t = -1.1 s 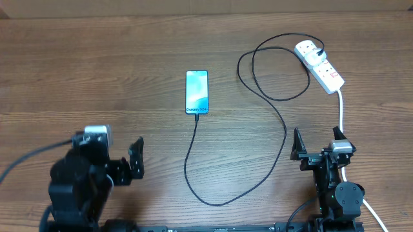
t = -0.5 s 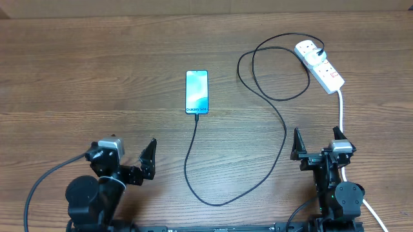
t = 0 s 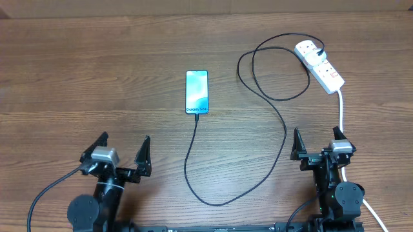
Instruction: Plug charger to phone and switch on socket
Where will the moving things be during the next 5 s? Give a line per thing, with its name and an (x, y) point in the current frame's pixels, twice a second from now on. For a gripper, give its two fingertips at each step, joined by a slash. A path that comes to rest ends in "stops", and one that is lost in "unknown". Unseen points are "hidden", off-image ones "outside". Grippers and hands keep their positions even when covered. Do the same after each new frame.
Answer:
robot's left gripper: (108, 132)/(144, 137) (105, 128)/(141, 131) (103, 136)/(137, 133) stops
robot's right gripper: (298, 129)/(334, 128) (298, 130)/(334, 128) (298, 130)/(334, 128) (298, 130)/(334, 128) (298, 129)/(334, 128) (298, 130)/(334, 128) (298, 129)/(334, 128) (293, 131)/(328, 127) (290, 132)/(326, 127) (284, 135)/(318, 126) (284, 135)/(319, 126)

